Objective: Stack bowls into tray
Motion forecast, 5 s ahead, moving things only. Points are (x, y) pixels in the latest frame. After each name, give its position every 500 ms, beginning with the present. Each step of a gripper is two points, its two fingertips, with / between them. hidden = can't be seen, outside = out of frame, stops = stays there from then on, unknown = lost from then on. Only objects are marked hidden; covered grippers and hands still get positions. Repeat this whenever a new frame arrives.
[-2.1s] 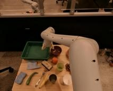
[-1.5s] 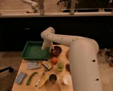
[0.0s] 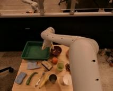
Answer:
robot's right gripper: (53, 49)/(42, 50) (53, 49)/(42, 50) (56, 49)/(46, 49) (59, 50)/(48, 48) (61, 50)/(51, 48) (63, 51)/(53, 48) (64, 52)/(54, 49) (64, 52)/(55, 50) (63, 53)/(54, 50) (60, 52)/(57, 51) (60, 52)/(57, 51)

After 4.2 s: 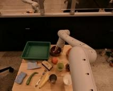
dark maroon bowl: (56, 51) (55, 50) (55, 49) (54, 48) (56, 46) (60, 46) (62, 47) (63, 47) (65, 47) (67, 47) (71, 47)
robot's right gripper: (61, 53)/(55, 51) (59, 52)/(57, 52) (60, 52)/(57, 51) (61, 50)/(58, 49) (62, 48)/(59, 48) (66, 49)/(63, 48) (69, 50)/(66, 49) (69, 50)/(66, 49) (70, 51)/(67, 50) (73, 52)/(71, 50) (76, 52)/(74, 51)

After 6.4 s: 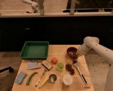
robot's right gripper: (78, 57)/(75, 55) (77, 56)/(74, 55) (77, 56)/(74, 54) (77, 56)/(75, 54) (78, 55)/(75, 53) (79, 55)/(76, 53) (79, 56)/(77, 54) (81, 57)/(75, 53) (83, 58)/(73, 52) stops

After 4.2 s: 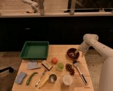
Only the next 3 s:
robot's right gripper: (83, 58)/(73, 52) (83, 58)/(73, 52) (83, 58)/(73, 52) (81, 58)/(72, 52) (81, 59)/(72, 53) (81, 59)/(72, 53) (81, 60)/(72, 54)

